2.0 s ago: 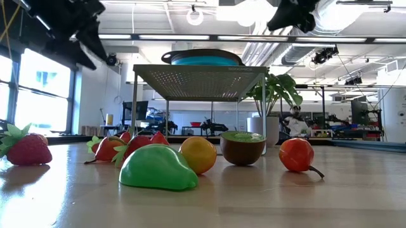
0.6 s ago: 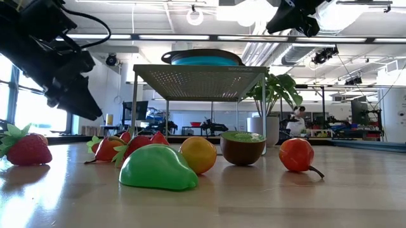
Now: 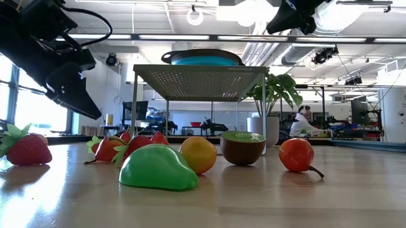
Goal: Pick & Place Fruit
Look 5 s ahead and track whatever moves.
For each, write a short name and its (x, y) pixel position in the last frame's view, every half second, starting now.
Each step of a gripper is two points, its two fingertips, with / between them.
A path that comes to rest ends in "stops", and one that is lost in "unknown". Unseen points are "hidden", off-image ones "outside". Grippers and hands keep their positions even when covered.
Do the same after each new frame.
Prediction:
small red fruit: hidden hidden hidden hidden hidden hidden hidden hidden (106, 136) (116, 84) (126, 31)
robot's left gripper: (99, 110)/(101, 107) (99, 116)/(101, 115) (106, 124)/(111, 124) (111, 126)/(120, 126) (111, 126)/(120, 125) (112, 126)/(121, 126) (112, 131)/(121, 131) (114, 131)/(116, 131) (121, 121)/(121, 121) (127, 73)/(127, 73) (131, 13)/(131, 13)

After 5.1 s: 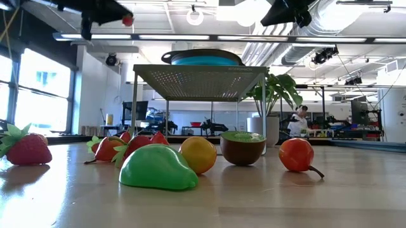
small red fruit: (128, 20) (157, 16) (185, 35) hidden hidden hidden hidden hidden hidden hidden hidden
robot's left gripper: (134, 7)/(134, 7) (162, 3)/(162, 3) (190, 24)/(190, 24) (195, 47)/(195, 47) (192, 54)/(192, 53) (189, 51)/(193, 47) (180, 27)/(184, 21) outside (109, 1)/outside (60, 21)/(66, 12) (33, 43)/(42, 38)

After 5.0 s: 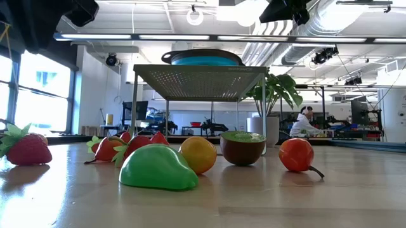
small orange fruit: (36, 144) (36, 144) (36, 144) (35, 144) (33, 138) (34, 122) (35, 107) (63, 71) (120, 22) (149, 13) (168, 29)
robot's left gripper: (33, 43)/(42, 38) (12, 65)/(38, 61) (17, 108)/(46, 103) (12, 128)/(45, 123) (10, 148)/(44, 145) (14, 148)/(35, 147) (16, 135)/(33, 133) (64, 79)/(77, 69) (131, 13)/outside (153, 18)/(156, 7) (173, 29)/(177, 21)

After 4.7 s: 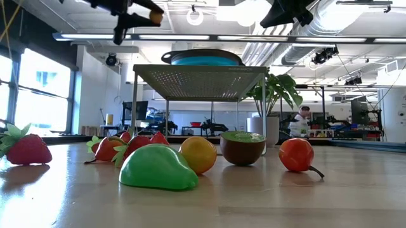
small orange fruit: (156, 17) (176, 37) hidden hidden hidden hidden hidden hidden hidden hidden hidden
robot's left gripper: (162, 16)/(164, 5) (179, 37)/(183, 31) (185, 55)/(190, 51) (181, 61)/(188, 57) (181, 55)/(190, 50) (161, 38)/(165, 34) (150, 9)/(150, 9) outside (102, 8)/(102, 8) (39, 53)/(39, 52) (13, 84)/(13, 84)
robot's right gripper: (261, 25)/(263, 26) (263, 25)/(265, 26) (264, 26)/(266, 27) (264, 26)/(266, 27) (264, 26)/(266, 27) (264, 26)/(266, 27) (264, 26)/(266, 27) (264, 27)/(265, 28) (263, 28)/(265, 29) (267, 34)/(268, 35) (267, 34)/(268, 35)

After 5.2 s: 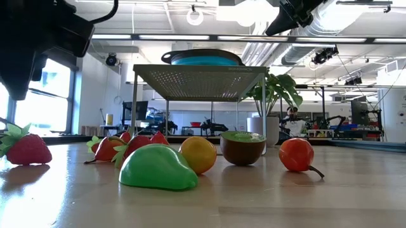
robot's left gripper: (18, 86)/(18, 86) (20, 100)/(20, 89) (31, 101)/(35, 83) (3, 131)/outside outside (5, 131)/outside (1, 146)/outside outside outside outside outside

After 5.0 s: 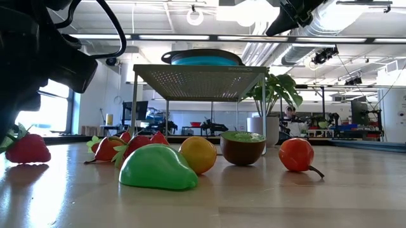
red strawberry with green leaves: (25, 147) (10, 141) hidden hidden hidden (197, 5) (195, 24) (198, 29) (199, 51) hidden hidden
robot's left gripper: outside outside outside outside outside outside (188, 22)/(188, 22) (195, 27)/(195, 27) (196, 49)/(196, 48) (196, 60)/(197, 60) (192, 50)/(196, 47)

